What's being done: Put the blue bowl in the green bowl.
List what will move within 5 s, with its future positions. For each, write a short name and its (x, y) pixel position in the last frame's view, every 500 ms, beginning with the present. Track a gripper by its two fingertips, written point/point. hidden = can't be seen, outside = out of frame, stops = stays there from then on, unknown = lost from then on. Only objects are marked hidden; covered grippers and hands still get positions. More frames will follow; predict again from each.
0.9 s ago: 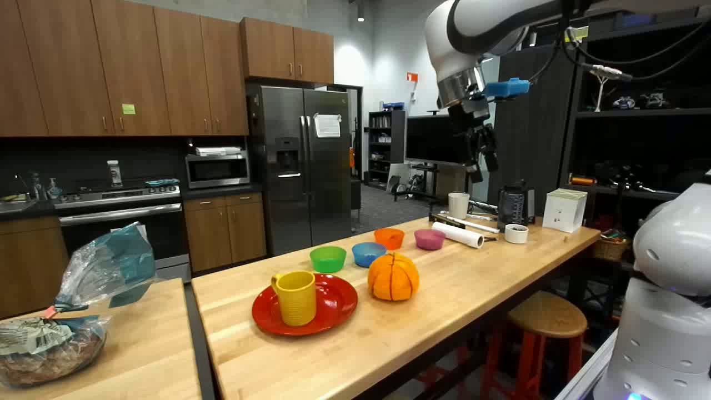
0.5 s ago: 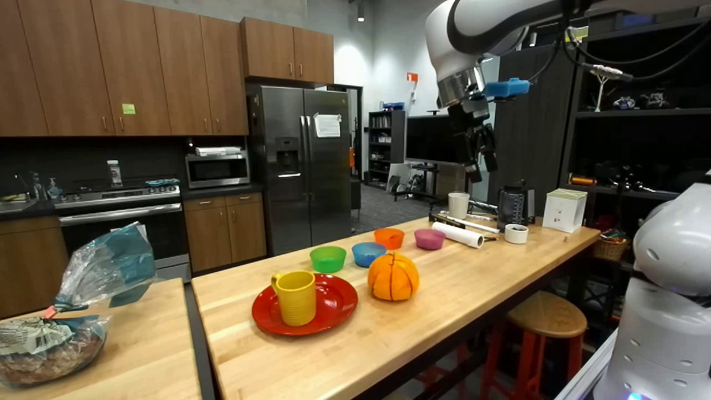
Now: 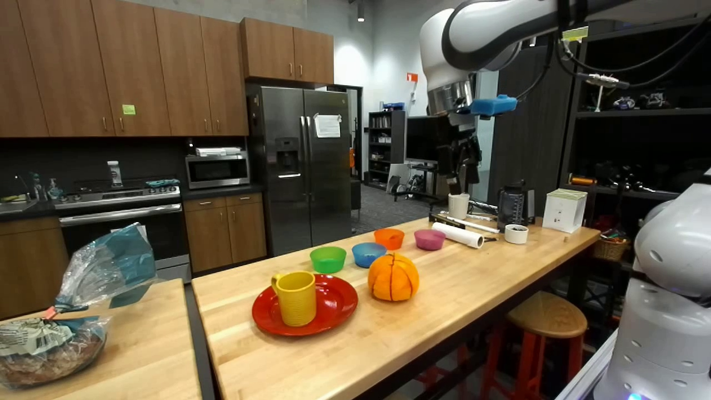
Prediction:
gripper: (473, 185)/(456, 195) (441, 210)/(425, 223) (417, 227)/(401, 240) (393, 233)/(378, 247) (377, 238)/(367, 254) (372, 244)/(364, 259) (372, 246)/(364, 260) (374, 250)/(366, 265) (372, 257)/(368, 264) (365, 255)/(364, 256) (356, 245)/(356, 246)

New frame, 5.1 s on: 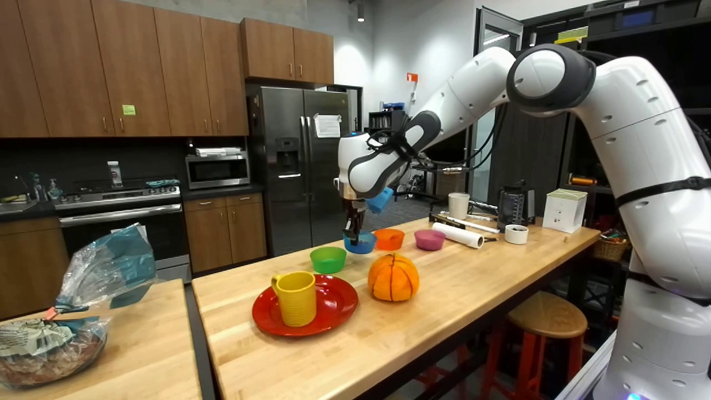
blue bowl: (359, 242) (345, 239) (333, 243) (328, 246) (328, 252) stops
gripper: (355, 244)/(354, 244) (340, 240)/(340, 240) (329, 244)/(328, 245) (323, 248)/(322, 249) (324, 251)/(324, 251) (327, 245)/(324, 252) (331, 233)/(324, 246) (344, 223)/(335, 238) (365, 216)/(352, 229) (385, 208)/(369, 220) (406, 202)/(387, 212)

